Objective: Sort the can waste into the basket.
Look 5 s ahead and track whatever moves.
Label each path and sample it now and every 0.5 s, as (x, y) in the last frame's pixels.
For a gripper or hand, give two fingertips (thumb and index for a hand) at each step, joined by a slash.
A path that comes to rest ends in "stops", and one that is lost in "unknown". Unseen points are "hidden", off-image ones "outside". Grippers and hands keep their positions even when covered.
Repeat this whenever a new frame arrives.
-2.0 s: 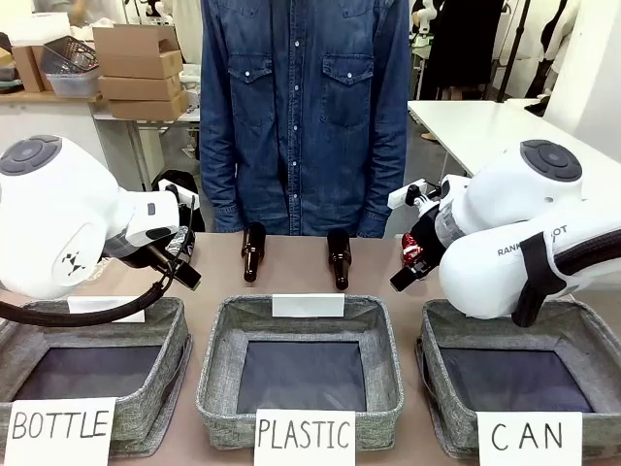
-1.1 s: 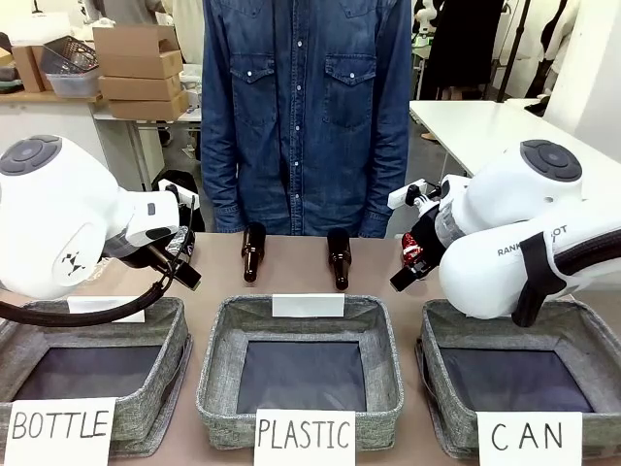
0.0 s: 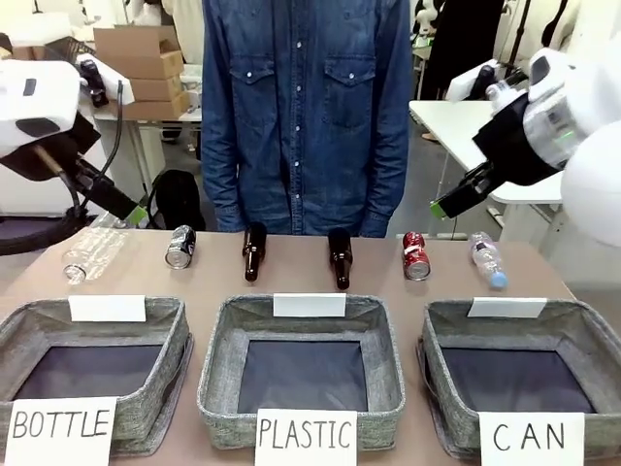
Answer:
brown glass bottle: (253, 249) (253, 249) (253, 249) (253, 249) (253, 249) (263, 209) (278, 142) (277, 69) (232, 137) (98, 331) (62, 367)
hand on the left: outside outside outside outside (263, 219)/(246, 232) (267, 182)/(263, 204) (275, 120)/(291, 158) (260, 70)/(301, 72) (228, 126)/(253, 144) (123, 302)/(97, 342) (109, 325)/(109, 354)
robot's left gripper: (136, 215)/(102, 183) (122, 201)/(104, 196) (18, 130)/(32, 179) (5, 95)/(22, 154) outside/(17, 159) stops
robot's right gripper: (472, 180)/(437, 207) (460, 203)/(433, 204) (530, 193)/(536, 145) (551, 196)/(556, 144) (547, 199)/(552, 148) (499, 202)/(470, 172) (484, 216)/(447, 196) (481, 224)/(447, 202) (483, 219)/(453, 193) (433, 244)/(399, 232) (438, 262)/(403, 257)

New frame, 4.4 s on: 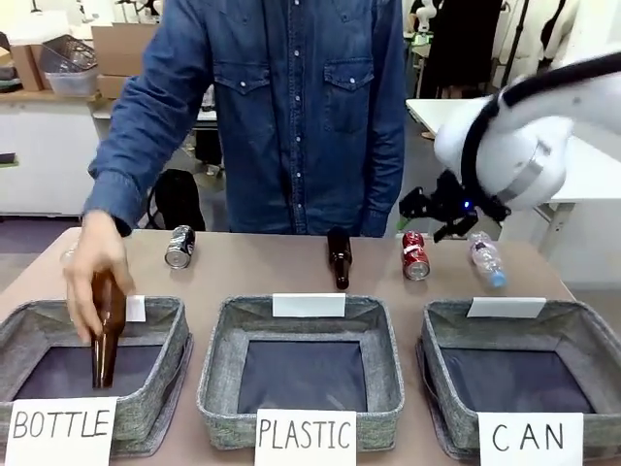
brown glass bottle: (107, 322) (62, 367) stops
crushed red can: (414, 256) (414, 256) (414, 256) (416, 255) (419, 253) (422, 251) (495, 265) (568, 279) (582, 283) (580, 291) (543, 349)
small plastic bottle with blue cap: (486, 259) (486, 259) (486, 259) (486, 259) (486, 259) (486, 259) (486, 259) (486, 259) (448, 245) (358, 175) (299, 106)
hand on the left: (131, 291)/(99, 334) (91, 344)/(91, 375) (182, 252)/(179, 270) (234, 203)/(230, 213) (231, 219)/(226, 230) (227, 235)/(222, 247) (240, 235)/(235, 247) (253, 235)/(247, 247) (252, 235)/(246, 248) outside outside
hand on the right: outside (354, 237)/(360, 248) outside outside outside (347, 237)/(353, 248) (395, 232)/(413, 240) (444, 226)/(472, 233) (427, 222)/(456, 236) (358, 165)/(354, 179) (314, 105)/(275, 108)
robot's right gripper: (435, 239)/(401, 224) (439, 260)/(403, 253) (427, 263)/(401, 259) (423, 264)/(410, 263) (419, 267)/(417, 267) (419, 261)/(419, 261) (467, 236)/(467, 236) (567, 305)/(567, 305) (574, 313)/(572, 314) (579, 310)/(567, 315) (588, 303)/(562, 314)

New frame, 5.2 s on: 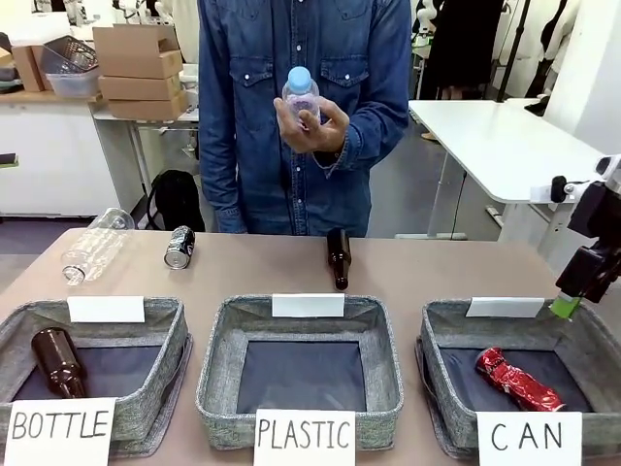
small plastic bottle with blue cap: (302, 100) (278, 241) (294, 375) (302, 374) stops
large clear plastic bottle: (97, 247) (97, 247) (97, 247) (97, 247) (97, 247) (97, 247) (97, 247) (97, 247) (96, 247) (123, 231) (208, 149)
hand on the left: outside outside (236, 235)/(230, 248) (235, 236)/(230, 249) outside outside outside (216, 213)/(209, 222) (126, 213)/(87, 213) (149, 225)/(98, 228) (212, 145)/(206, 155)
hand on the right: (317, 102)/(277, 100) (283, 216)/(289, 247) (282, 351)/(310, 368) (318, 269)/(324, 283) (350, 235)/(361, 240) (351, 237)/(360, 243) (352, 238)/(359, 247) (352, 239)/(358, 249) outside outside outside
robot's left gripper: outside/(17, 157) outside/(17, 157) outside/(17, 157) outside/(17, 157) outside/(17, 157) outside/(17, 157) (17, 106)/(32, 163) (133, 162)/(113, 196) (126, 168)/(106, 200) outside outside
robot's right gripper: (591, 300)/(561, 313) (570, 279)/(542, 274) (539, 193)/(543, 142) (534, 200)/(534, 150) stops

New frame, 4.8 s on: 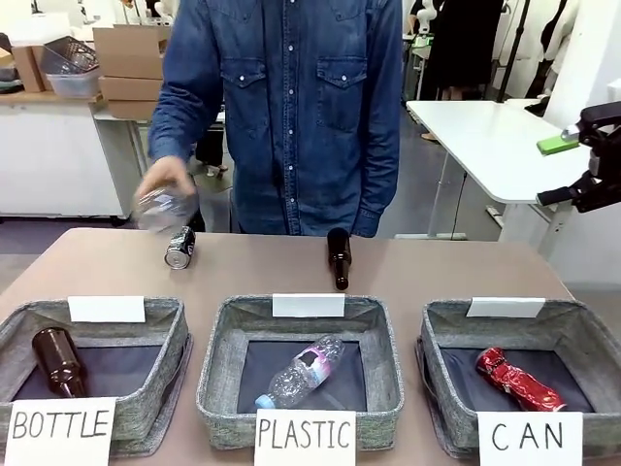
small plastic bottle with blue cap: (302, 374) (302, 374) (302, 374) (302, 374) (328, 382) (344, 386) stops
large clear plastic bottle: (166, 206) (271, 64) (265, 64) (296, 291) (285, 335) (278, 361) stops
hand on the left: (190, 195)/(139, 204) (244, 70)/(306, 81) (240, 72)/(300, 84) (299, 256)/(280, 282) (305, 285)/(277, 307) (301, 255)/(280, 276) (279, 193)/(277, 214) (255, 213)/(250, 230) (231, 233)/(223, 246) (244, 234)/(238, 247) (247, 234)/(242, 247)
hand on the right: outside outside outside (358, 239)/(364, 249) (358, 238)/(364, 249) (358, 238)/(364, 249) outside outside (341, 234)/(347, 246) (343, 230)/(352, 237) (319, 249)/(341, 261)
robot's left gripper: outside (40, 143)/(16, 180) (75, 153)/(48, 185) outside (52, 152)/(28, 187) (68, 165)/(40, 197) (85, 169)/(56, 199) (171, 227)/(136, 241) (187, 247)/(152, 246) (191, 252)/(165, 250) (186, 253)/(170, 252)

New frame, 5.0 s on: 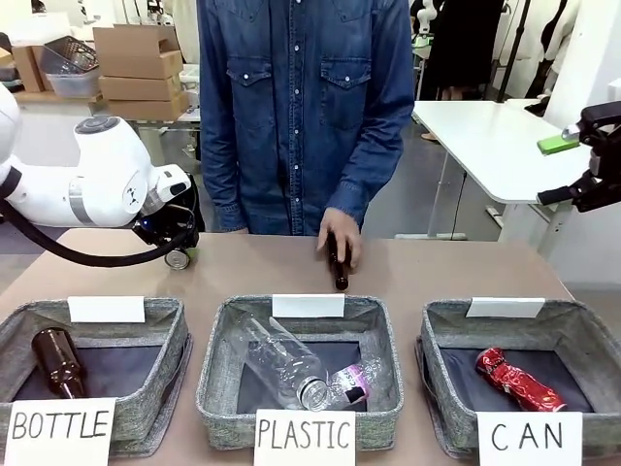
brown glass bottle: (340, 256) (304, 143) (299, 112) (295, 81) (264, 112) (194, 234) (124, 356) (113, 366) stops
black and silver can: (180, 248) (181, 249) (129, 221) (76, 194) (45, 178) hidden hidden hidden hidden (72, 87) (263, 170)
hand on the left: (247, 234)/(242, 247) (245, 234)/(240, 247) (259, 163)/(262, 184) (273, 92)/(285, 120) (258, 100)/(266, 130) (200, 225)/(185, 248) (142, 350)/(103, 367) (140, 333)/(98, 349) (250, 204)/(245, 213) (227, 228)/(220, 238) (224, 233)/(217, 244)
hand on the right: (319, 249)/(341, 261) (299, 125)/(287, 158) (301, 95)/(285, 135) (303, 65)/(283, 112) (312, 78)/(294, 121) (332, 156)/(327, 180) (351, 235)/(359, 238) (348, 235)/(356, 239) (342, 237)/(349, 245) (338, 235)/(344, 241) (337, 233)/(344, 239)
robot's left gripper: (186, 253)/(170, 252) (184, 251)/(171, 250) (179, 249)/(166, 248) (116, 199)/(102, 200) outside outside outside outside outside (22, 93)/(40, 109) (268, 174)/(267, 180)
robot's right gripper: (539, 200)/(539, 150) (539, 200)/(539, 150) (539, 200)/(539, 150) (539, 199)/(539, 149) (539, 199)/(540, 149) (540, 199)/(540, 149) (540, 199)/(540, 149) (540, 199)/(540, 149) (540, 199)/(540, 149) outside outside

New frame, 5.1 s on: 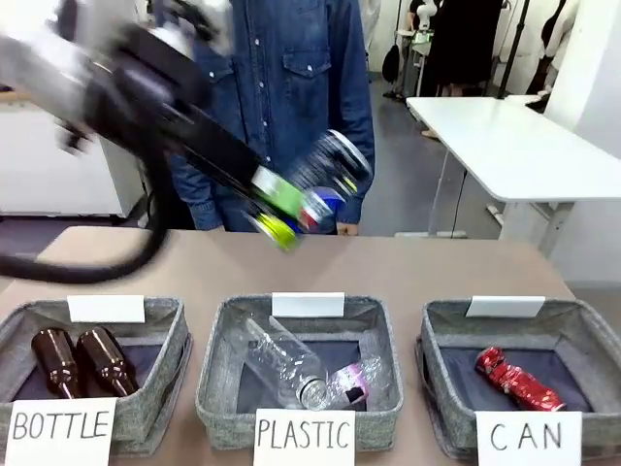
crushed red can: (520, 382) (520, 383) (520, 384) (520, 385) (535, 384) (549, 383) (561, 382) stops
black and silver can: (310, 190) (378, 234) (446, 278) (514, 322) (509, 340) (503, 358) (499, 372) stops
hand on the left: (224, 233)/(217, 245) (231, 234)/(224, 246) (238, 235)/(232, 247) (244, 236)/(239, 248) outside outside outside outside outside outside (257, 235)/(250, 248)
robot's left gripper: (317, 210)/(312, 212) (486, 328)/(468, 313) (517, 351)/(503, 332) (509, 336)/(495, 314) (500, 329)/(477, 299) (473, 333)/(443, 298) (368, 249)/(333, 227) (216, 198)/(190, 197) (100, 179)/(77, 214) (85, 129)/(81, 182) (78, 131)/(71, 183)
robot's right gripper: outside outside outside outside outside outside outside outside (577, 228)/(594, 180) (507, 194)/(500, 132) (523, 210)/(521, 149)

